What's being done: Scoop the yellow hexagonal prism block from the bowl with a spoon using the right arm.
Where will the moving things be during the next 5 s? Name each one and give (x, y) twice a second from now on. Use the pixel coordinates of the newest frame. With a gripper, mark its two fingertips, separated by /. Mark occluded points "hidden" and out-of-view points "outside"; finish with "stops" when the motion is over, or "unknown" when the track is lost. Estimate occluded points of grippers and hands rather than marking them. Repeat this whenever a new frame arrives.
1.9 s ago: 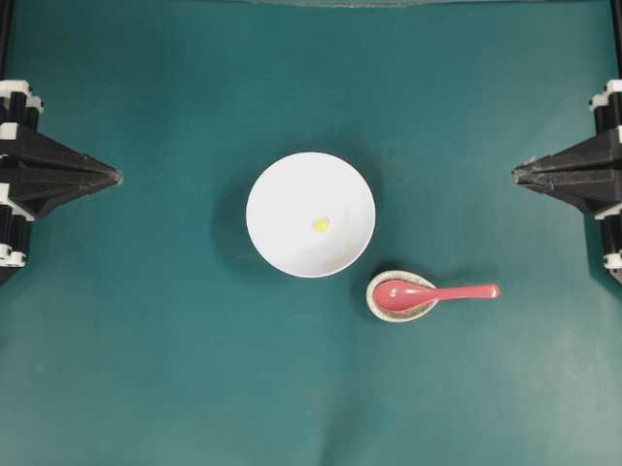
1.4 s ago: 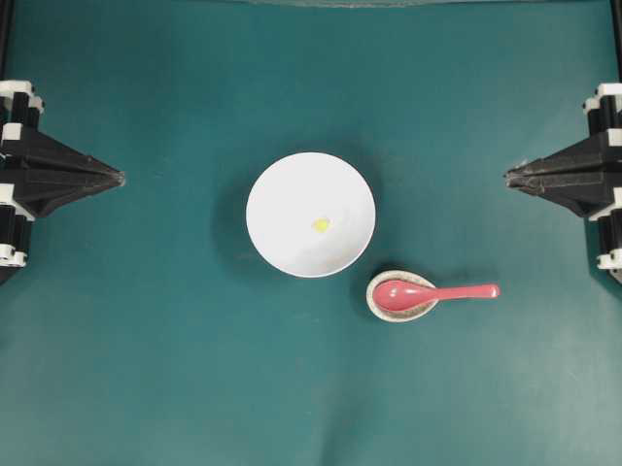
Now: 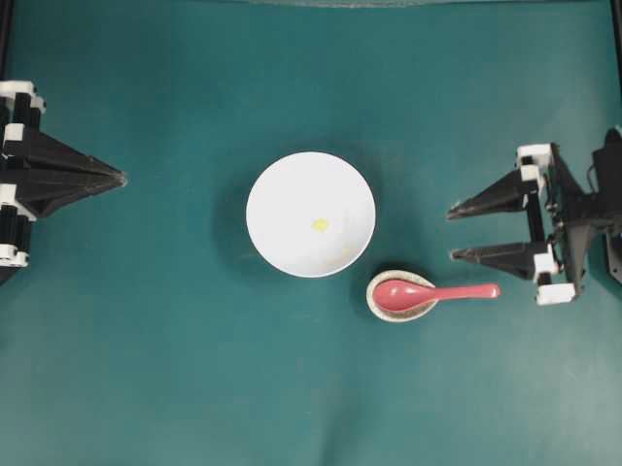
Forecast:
robot's right gripper: (462, 270)/(454, 206) (472, 287)/(464, 228) (468, 307)/(461, 249) (463, 318)/(456, 261) (460, 317)/(454, 261) (461, 318)/(455, 263) (460, 316)/(455, 266) (459, 315)/(454, 268) (459, 315)/(454, 268) (458, 309)/(454, 276) (456, 312)/(452, 278)

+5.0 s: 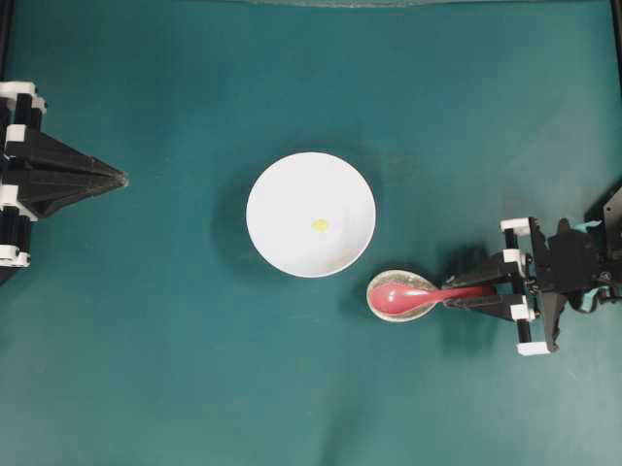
red spoon: (428, 296) (426, 280) (410, 251) (393, 225) (381, 215) (366, 215) (360, 215) (365, 206) (364, 212) (360, 216) (357, 219)
robot's left gripper: (114, 176)/(114, 188) (113, 176)/(112, 188) (94, 169)/(93, 182) (99, 178)/(98, 189) (94, 176)/(93, 188) (97, 176)/(96, 188) (97, 171)/(97, 183) stops
robot's right gripper: (456, 312)/(452, 278) (456, 296)/(453, 261) (439, 270)/(437, 232) (421, 238)/(421, 202) (411, 228)/(412, 192) (389, 229)/(392, 196) (384, 225)/(389, 193) (385, 216)/(392, 184) (381, 220)/(388, 188) (382, 225)/(387, 194) (376, 226)/(382, 195)

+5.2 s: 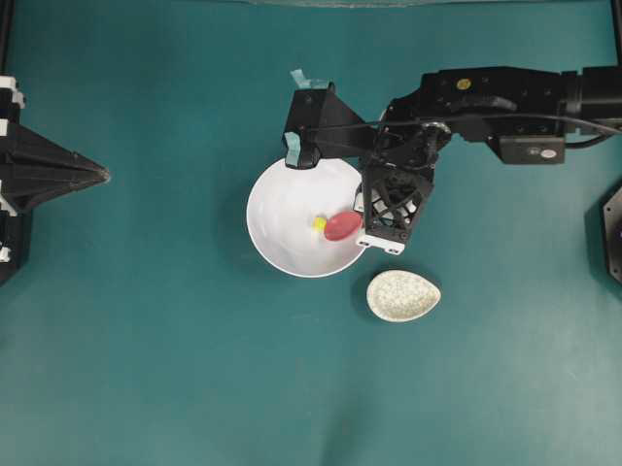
red spoon: (357, 219) (346, 215) (335, 210) (323, 207) (317, 210) (314, 214) (322, 212) (344, 206) (355, 208) (352, 210) (336, 207)
yellow hexagonal block: (319, 223) (307, 219) (293, 215) (278, 212) (274, 210) (277, 205) hidden hidden (310, 216) (308, 215) (291, 213)
robot's right gripper: (375, 227)/(381, 196) (363, 225)/(369, 194) (347, 221)/(354, 190) (333, 218)/(340, 187) (323, 222)/(330, 190) (320, 222)/(327, 191) (326, 220)/(333, 189) (352, 214)/(359, 181) (362, 216)/(368, 184) (359, 220)/(365, 188) (341, 215)/(347, 184)

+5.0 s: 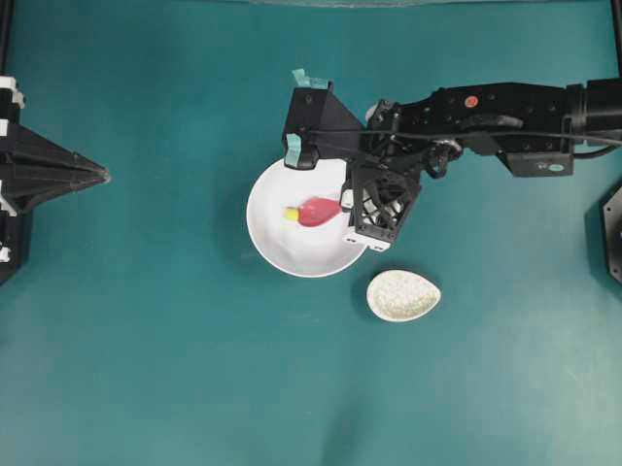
red spoon: (336, 207) (325, 206) (314, 205) (313, 207) (316, 207) (319, 203) (319, 197) (324, 195) (327, 192) (330, 189) (333, 188)
yellow hexagonal block: (292, 214) (277, 212) (263, 210) (268, 211) (270, 209) (272, 203) (273, 196) (279, 192) (283, 189) (288, 185) (294, 185)
robot's right gripper: (342, 215)/(348, 184) (324, 212)/(331, 181) (318, 214)/(324, 183) (315, 217)/(322, 185) (319, 218)/(326, 187) (325, 216)/(332, 183) (332, 213)/(338, 180) (341, 215)/(347, 182) (351, 216)/(355, 182) (355, 208)/(359, 172) (363, 203)/(367, 166)

